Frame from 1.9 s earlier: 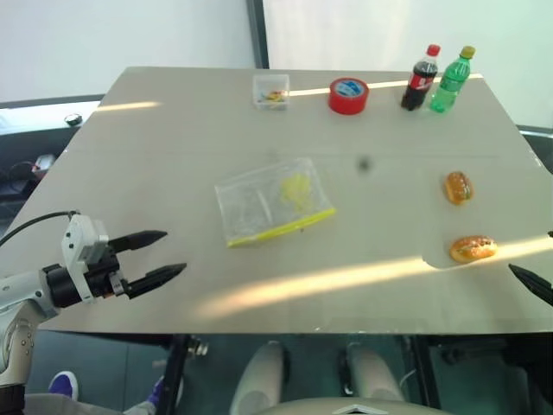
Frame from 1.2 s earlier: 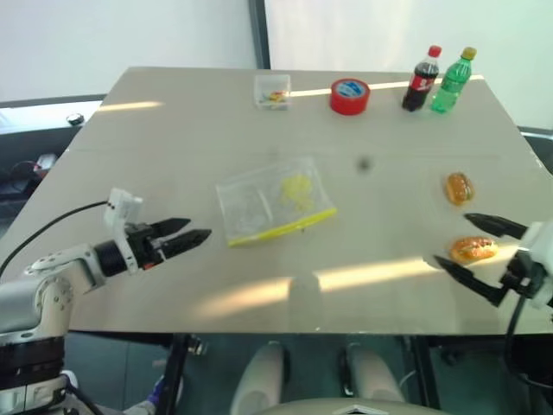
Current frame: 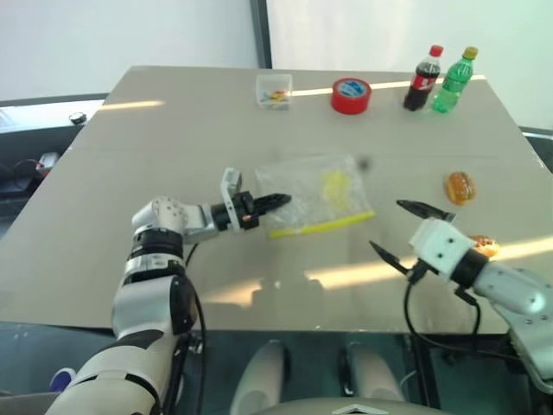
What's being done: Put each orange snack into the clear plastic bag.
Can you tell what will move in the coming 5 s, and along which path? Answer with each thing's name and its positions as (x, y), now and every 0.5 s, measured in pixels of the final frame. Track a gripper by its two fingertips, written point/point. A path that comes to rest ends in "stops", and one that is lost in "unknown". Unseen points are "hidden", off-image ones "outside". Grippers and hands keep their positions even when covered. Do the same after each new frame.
clear plastic bag with yellow zip: (314, 195) (322, 163) (319, 160) (313, 156) (318, 156) (332, 154) (332, 152) (330, 150) (326, 149) stops
left gripper: (291, 197)/(290, 200) (305, 163)/(305, 165) (304, 157)/(303, 160) (298, 153)/(297, 156) (291, 151)/(296, 159) (283, 145)/(299, 166) (300, 158)/(316, 183) (313, 166)/(325, 186) (318, 171)/(320, 175) (293, 157)/(294, 160) (293, 158)/(294, 161)
right gripper: (369, 240)/(396, 201) (336, 210)/(353, 176) (328, 197)/(344, 165) (339, 181)/(352, 160) (357, 159)/(360, 157) (366, 145)/(368, 142) (359, 135)/(361, 133) (354, 132)/(357, 130) (351, 132)/(353, 130) (360, 158)/(363, 156) (328, 151)/(330, 149)

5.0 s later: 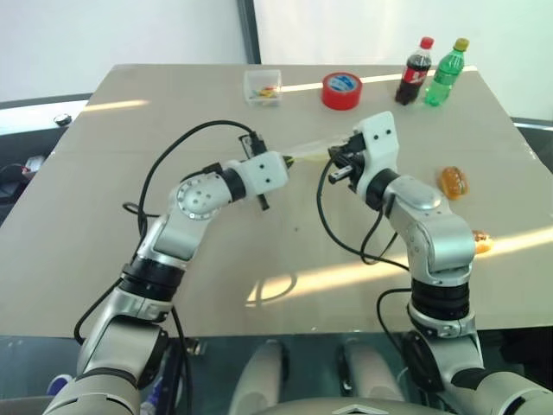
clear plastic bag with yellow zip: (324, 150) (323, 152) (322, 150) (323, 150) (323, 157) (317, 169) (315, 169) (313, 161) (312, 155) stops
left gripper: (293, 158)/(294, 161) (294, 159)/(294, 162) (291, 157)/(292, 160) (292, 159)/(293, 162) (295, 168)/(296, 172) (299, 180)/(300, 184) (290, 181)/(291, 185) (289, 175)/(290, 179) stops
right gripper: (328, 151)/(330, 149) (319, 160)/(321, 157) (318, 160)/(320, 158) (315, 162)/(318, 159) (319, 165)/(322, 162) (333, 180)/(340, 168) (340, 194)/(359, 165) (391, 202)/(431, 187) (443, 222)/(493, 216) (464, 245)/(476, 225) (461, 252)/(453, 217)

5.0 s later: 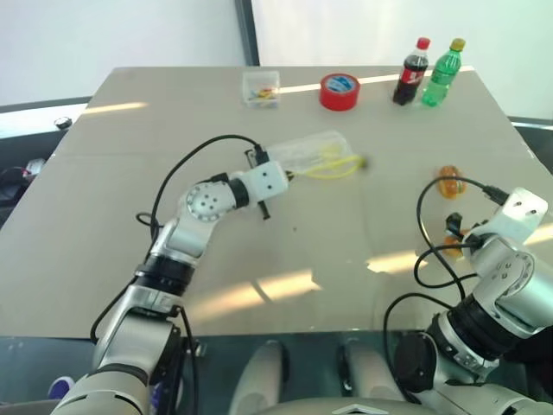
clear plastic bag with yellow zip: (315, 156) (315, 157) (314, 158) (310, 158) (309, 157) (309, 158) (310, 159) (307, 158) (305, 164) (296, 170) (300, 168)
orange bun snack: (467, 243) (428, 231) (376, 218) (355, 216) (359, 208) (360, 203) (346, 181) (348, 181) (341, 177) (325, 169) (317, 173)
left gripper: (293, 173)/(294, 176) (292, 175)/(294, 179) (292, 176)/(294, 180) (289, 176)/(290, 180) (288, 176)/(289, 179) (288, 176)/(289, 179) (293, 174)/(295, 178) (288, 172)/(290, 175) (291, 182)/(293, 185) (286, 200)/(288, 203) (294, 187)/(295, 191)
right gripper: (461, 252)/(453, 217) (424, 241)/(420, 211) (368, 223)/(378, 203) (337, 216)/(358, 196) (344, 212)/(365, 193) (351, 207)/(368, 192) (339, 186)/(355, 173) (341, 183)/(357, 171) (334, 182)/(349, 168) (319, 174)/(332, 161) (313, 181)/(329, 166)

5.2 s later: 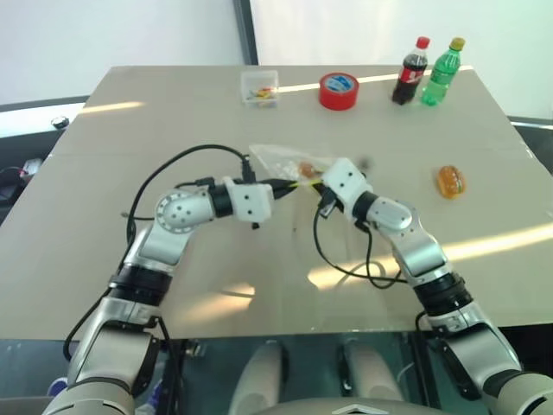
clear plastic bag with yellow zip: (302, 168) (309, 172) (313, 172) (312, 171) (312, 171) (310, 174) (304, 177) (306, 174) (304, 173) (303, 172) (339, 152)
orange bun snack: (314, 175) (322, 176) (324, 177) (324, 178) (324, 177) (322, 173) (312, 164) (309, 163) (309, 162) (309, 162) (340, 165)
orange bun snack: (452, 182) (452, 182) (452, 182) (429, 183) (387, 185) (341, 187) (325, 177) (327, 182) (326, 183) (325, 182) (365, 151)
left gripper: (297, 182)/(298, 186) (291, 187)/(292, 191) (291, 184)/(293, 188) (292, 181)/(294, 185) (293, 181)/(295, 185) (300, 191)/(301, 194) (297, 201)/(299, 205) (289, 188)/(292, 190) (288, 179)/(291, 182) (285, 175)/(289, 178) (292, 134)/(296, 137)
right gripper: (311, 184)/(328, 168) (325, 188)/(348, 163) (399, 178)/(431, 167) (415, 182)/(443, 176) (379, 190)/(399, 179) (335, 193)/(354, 182) (324, 186)/(342, 171) (341, 191)/(366, 168) (349, 189)/(366, 176) (354, 184)/(358, 181) (393, 133)/(395, 128)

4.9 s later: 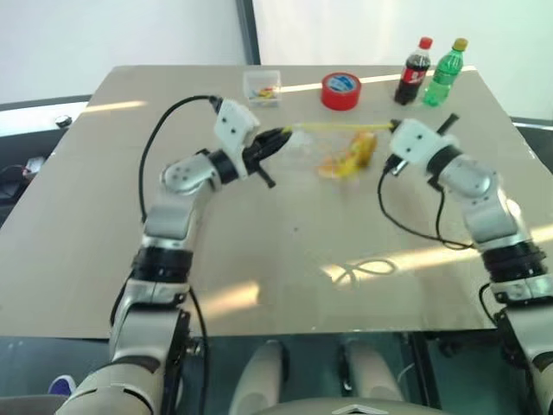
clear plastic bag with yellow zip: (335, 150) (353, 158) (337, 175) (337, 178) (335, 178) (336, 178) (337, 177) (339, 176) (343, 176) (351, 147) (348, 176)
orange bun snack: (337, 167) (353, 156) (348, 165) (347, 169) (346, 170) (346, 170) (347, 170) (347, 170) (347, 166) (358, 165) (355, 168)
orange bun snack: (363, 150) (372, 158) (362, 182) (361, 184) (359, 185) (360, 185) (361, 185) (361, 184) (363, 177) (380, 149) (376, 176)
left gripper: (289, 129)/(292, 131) (306, 156)/(309, 160) (304, 179)/(306, 183) (311, 184)/(312, 187) (311, 184)/(313, 187) (311, 184)/(313, 188) (312, 182)/(313, 186) (311, 179)/(313, 183) (302, 175)/(303, 178) (303, 118)/(306, 121) (303, 179)/(305, 182)
right gripper: (390, 127)/(391, 122) (405, 158)/(407, 153) (394, 221)/(410, 195) (330, 201)/(338, 176) (318, 197)/(321, 181) (317, 193)/(321, 179) (323, 191)/(325, 182) (340, 189)/(341, 184) (394, 185)/(396, 180) (411, 120)/(414, 115) (408, 188)/(410, 182)

